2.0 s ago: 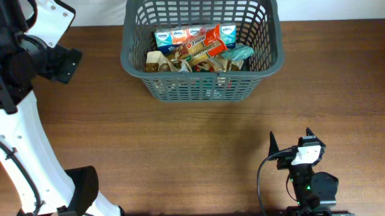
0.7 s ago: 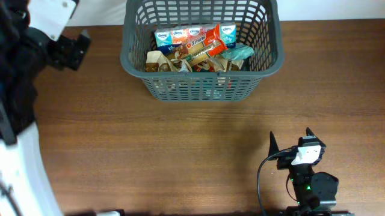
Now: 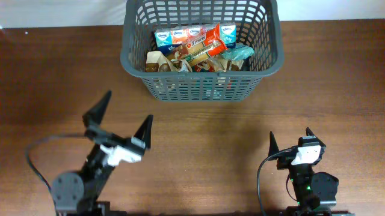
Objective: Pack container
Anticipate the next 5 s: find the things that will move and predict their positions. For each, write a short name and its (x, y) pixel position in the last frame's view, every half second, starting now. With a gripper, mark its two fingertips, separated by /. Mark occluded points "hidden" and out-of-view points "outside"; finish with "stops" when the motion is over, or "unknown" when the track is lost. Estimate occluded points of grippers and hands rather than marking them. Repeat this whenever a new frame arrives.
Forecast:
robot's left gripper: (113, 92)/(148, 112) (122, 115)/(153, 131) (118, 116)/(151, 130) (96, 124)/(133, 126) (105, 130)/(138, 133) stops

